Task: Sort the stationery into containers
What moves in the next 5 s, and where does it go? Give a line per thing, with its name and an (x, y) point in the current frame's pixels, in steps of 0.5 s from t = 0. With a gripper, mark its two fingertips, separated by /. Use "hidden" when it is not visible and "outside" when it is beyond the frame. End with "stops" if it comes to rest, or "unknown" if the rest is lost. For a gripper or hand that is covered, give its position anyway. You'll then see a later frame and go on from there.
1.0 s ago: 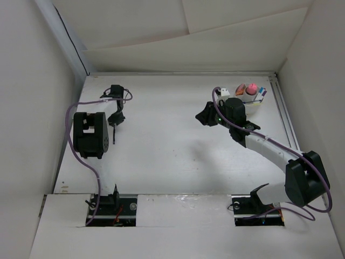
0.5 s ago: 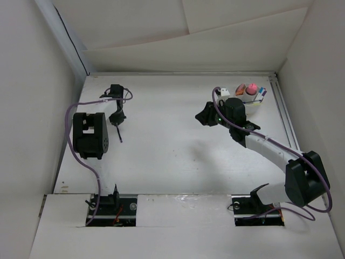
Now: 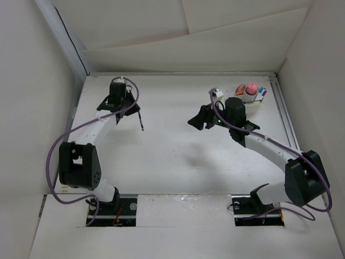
dark pen: (140, 118) (164, 127) (179, 131) (182, 134) (186, 132) (204, 116) (244, 89) hidden hidden hidden (253, 103)
left gripper: (138, 111)/(140, 109) (164, 120)/(165, 118) (179, 124)/(180, 122) (183, 126)/(183, 125) (185, 127)/(186, 125) (190, 127)/(190, 126) (189, 129)/(190, 127) (187, 128)/(188, 127) (184, 127)/(183, 125) (178, 124)/(167, 117) (175, 126)/(163, 120)
right gripper: (188, 123)/(188, 121) (183, 126)/(183, 124) (182, 124)/(182, 122) (181, 121)/(181, 120) (183, 118)/(183, 116) (206, 104)/(206, 102) (251, 83)/(250, 82) (248, 86)/(247, 84) (244, 91)/(240, 88) (231, 111)/(220, 109) (218, 146)/(207, 147)

